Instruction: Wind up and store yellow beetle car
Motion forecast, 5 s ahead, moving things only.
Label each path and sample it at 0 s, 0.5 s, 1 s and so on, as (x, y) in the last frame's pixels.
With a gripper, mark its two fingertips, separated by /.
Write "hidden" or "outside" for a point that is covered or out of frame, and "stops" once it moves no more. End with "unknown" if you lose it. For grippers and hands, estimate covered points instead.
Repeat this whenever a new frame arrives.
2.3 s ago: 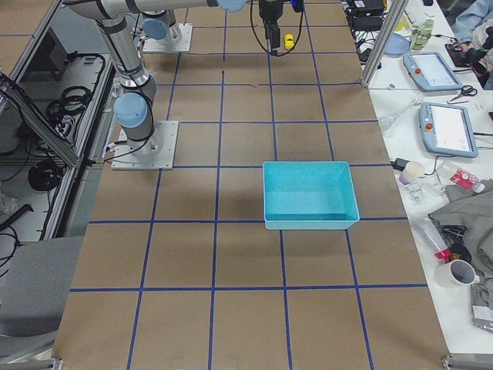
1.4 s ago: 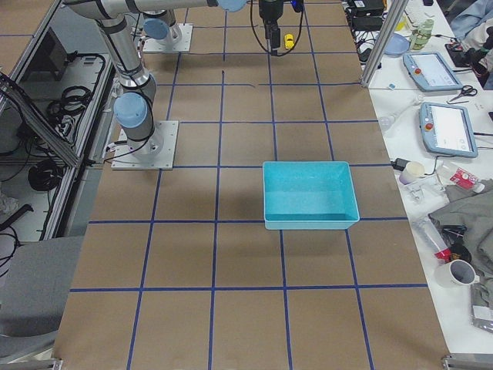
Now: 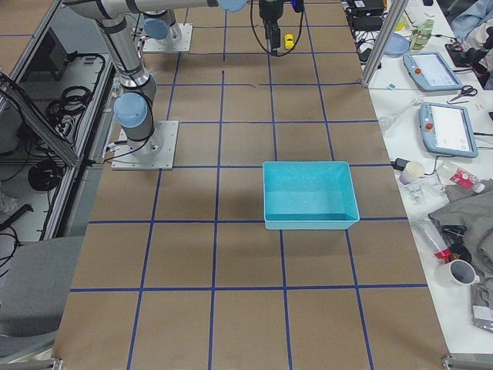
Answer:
robot's left gripper: outside outside outside outside/(284, 5) (277, 13)/(293, 14) (281, 25)/(297, 24) (283, 33)/(298, 32) (283, 38)/(298, 38) (283, 40)/(297, 40) (287, 43)/(294, 43) (292, 43)/(299, 42)

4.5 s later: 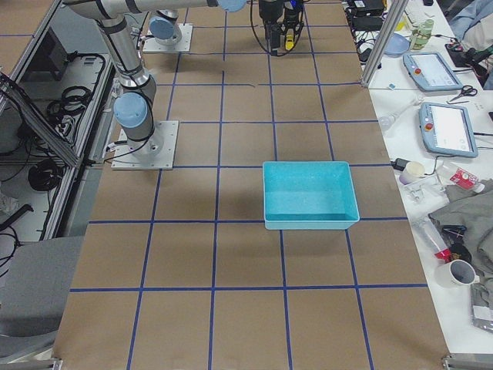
yellow beetle toy car: (289, 42) (292, 47) (294, 52) (291, 56) (293, 54) (294, 51) (294, 47) (293, 41) (292, 36) (291, 29) (289, 23)
robot's left gripper: (287, 43)/(294, 43) (292, 42)/(299, 42) (291, 54)/(299, 53) (287, 59)/(295, 59) (287, 58)/(295, 58) (291, 52)/(298, 52) (291, 48)/(299, 48) (291, 42)/(298, 42) (290, 36)/(297, 37) (288, 30)/(295, 30) (286, 25)/(293, 25)

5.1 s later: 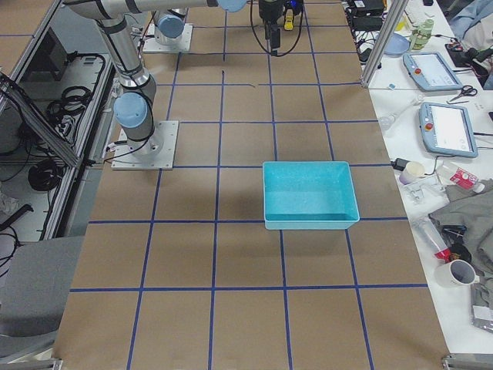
yellow beetle toy car: (289, 22) (288, 37) (289, 59) (291, 106) (293, 148) (294, 161) stops
robot's left gripper: (286, 25)/(293, 25) (286, 19)/(299, 19) (287, 10)/(302, 11) outside outside outside outside outside outside stops
robot's right gripper: (269, 41)/(274, 56) (269, 41)/(274, 56) (269, 41)/(274, 56) (269, 41)/(274, 56) (269, 40)/(274, 55) (268, 41)/(276, 56) (273, 68)/(292, 80) (284, 109)/(307, 115) (294, 137)/(316, 136) (290, 149)/(311, 147) (286, 156)/(307, 155)

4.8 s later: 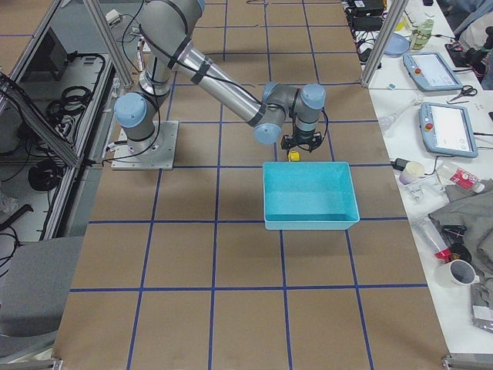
yellow beetle toy car: (294, 161) (294, 161) (294, 161) (294, 160) (294, 160) (297, 154) (301, 148) (303, 155) (304, 169) (305, 182) (306, 196)
robot's right gripper: (288, 154)/(309, 152) (284, 157)/(305, 156) (283, 158)/(303, 159) (284, 160)/(297, 161) (288, 159)/(298, 159) (294, 151)/(305, 151) (295, 144)/(306, 145) (295, 156)/(306, 155) (296, 176)/(304, 170) (300, 187)/(304, 178) (302, 203)/(303, 193)

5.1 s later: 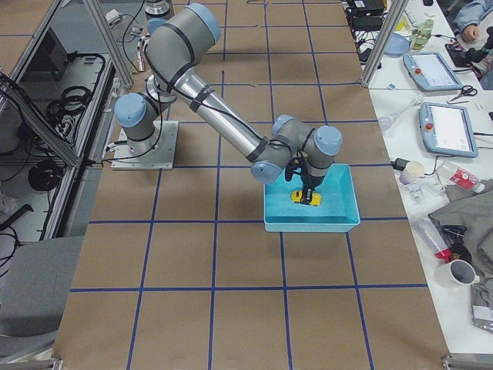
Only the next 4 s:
robot's right gripper: (302, 204)/(303, 194) (299, 205)/(299, 195) (297, 205)/(297, 195) (299, 205)/(300, 189) (297, 176)/(302, 157) (290, 119)/(303, 105) (283, 78)/(305, 72) (282, 60)/(305, 63) (285, 49)/(297, 61)

